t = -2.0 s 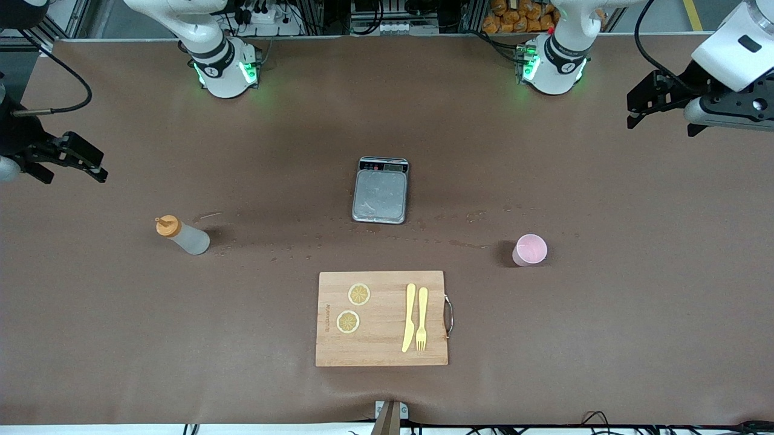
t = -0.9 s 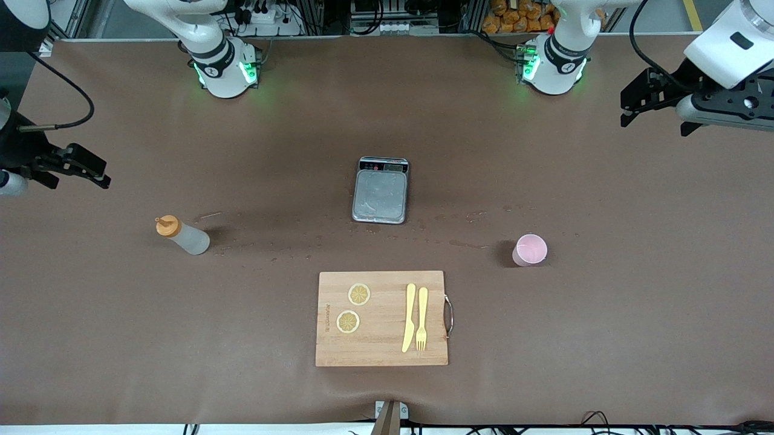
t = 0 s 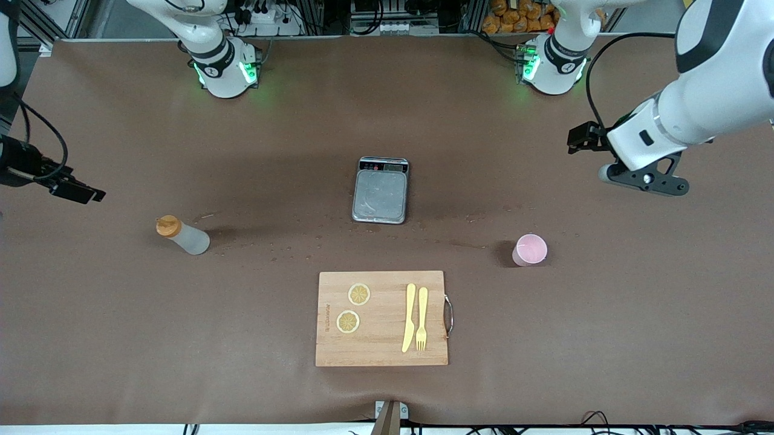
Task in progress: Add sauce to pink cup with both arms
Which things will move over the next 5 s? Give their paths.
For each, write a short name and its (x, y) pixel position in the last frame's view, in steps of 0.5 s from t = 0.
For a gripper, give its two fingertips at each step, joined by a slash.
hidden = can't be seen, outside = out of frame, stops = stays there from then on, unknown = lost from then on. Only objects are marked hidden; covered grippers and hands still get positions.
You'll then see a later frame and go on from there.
pink cup: (530, 250) (530, 250) (530, 250) (530, 250) (530, 250) (530, 250) (530, 250) (526, 252) (512, 253) (452, 232) (390, 200)
robot's left gripper: (572, 150)/(615, 160) (562, 161)/(603, 170) (542, 174)/(580, 184) (546, 197)/(582, 208) (546, 226)/(580, 239) (538, 245)/(570, 258) (532, 251)/(555, 260) (540, 257)/(540, 257) (527, 259)/(528, 260) (462, 234)/(463, 234) (400, 200)/(401, 200)
robot's right gripper: (73, 173)/(102, 196) (91, 172)/(101, 204) (108, 192)/(104, 226) (139, 209)/(135, 242) (154, 217)/(150, 250) (180, 221)/(179, 253) (185, 223)/(184, 252) (190, 227)/(190, 246) (191, 230)/(191, 243) (185, 233)/(185, 247) (184, 234)/(186, 248)

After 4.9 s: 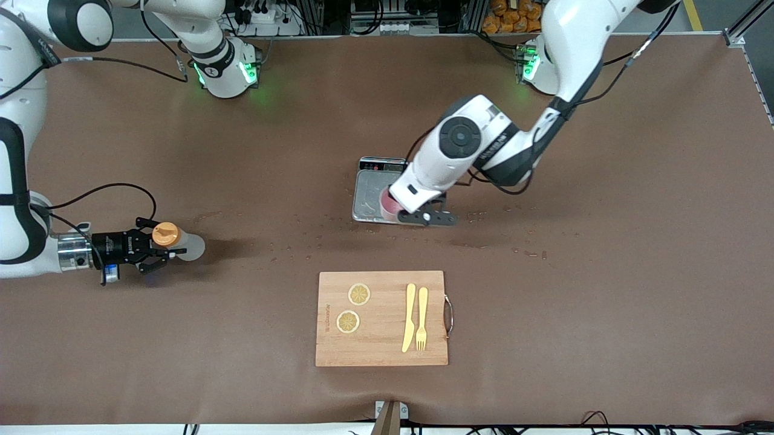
sauce bottle with orange cap: (179, 240) (181, 237) (194, 235) (218, 231) (263, 219) (299, 202) (313, 188) (314, 185) (317, 186) (306, 193) (275, 204)
pink cup: (394, 202) (370, 190) stops
robot's left gripper: (406, 204)/(407, 204) (380, 191)/(381, 191) (380, 192)/(385, 192) (375, 193)/(404, 196) (431, 212)/(471, 212) (495, 201)/(540, 204) (588, 172)/(639, 180) (635, 145)/(686, 150) (644, 141)/(696, 146) (640, 134)/(692, 139) (644, 134)/(697, 139)
robot's right gripper: (184, 235)/(186, 249) (185, 231)/(187, 246) (196, 230)/(200, 245) (212, 228)/(216, 244) (250, 213)/(252, 229) (294, 192)/(296, 207) (292, 180)/(293, 195) (293, 176)/(294, 191) (294, 178)/(294, 193) (293, 181)/(293, 195) (260, 193)/(262, 210)

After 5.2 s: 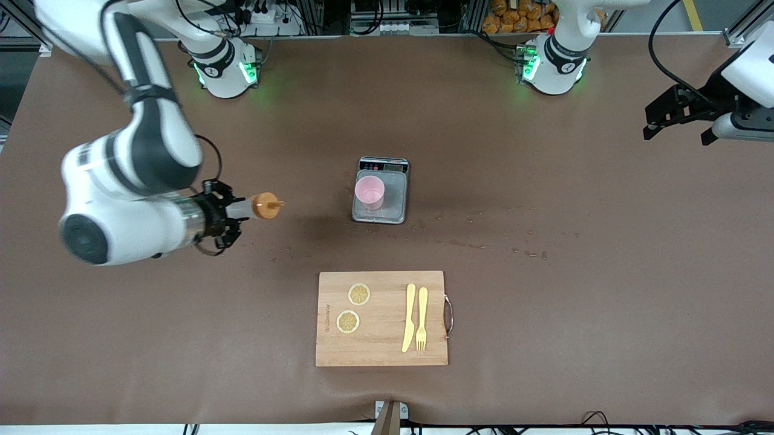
sauce bottle with orange cap: (249, 210) (191, 216) (177, 222) (177, 226) stops
robot's right gripper: (242, 200)/(246, 216) (183, 209)/(188, 225) (180, 218)/(184, 232) (180, 219)/(183, 231) (180, 216)/(185, 236) (168, 215)/(175, 243) (126, 210)/(133, 239) (101, 208)/(114, 236) (95, 193)/(115, 218) (123, 167)/(154, 185) (106, 146)/(148, 161)

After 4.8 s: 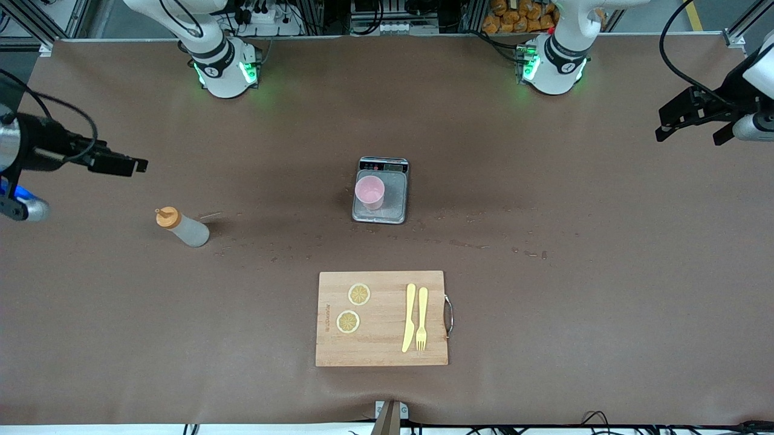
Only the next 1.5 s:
robot's right gripper: (108, 148)/(146, 165) (89, 158)/(131, 165) (73, 144)/(118, 145) (52, 166)/(101, 165)

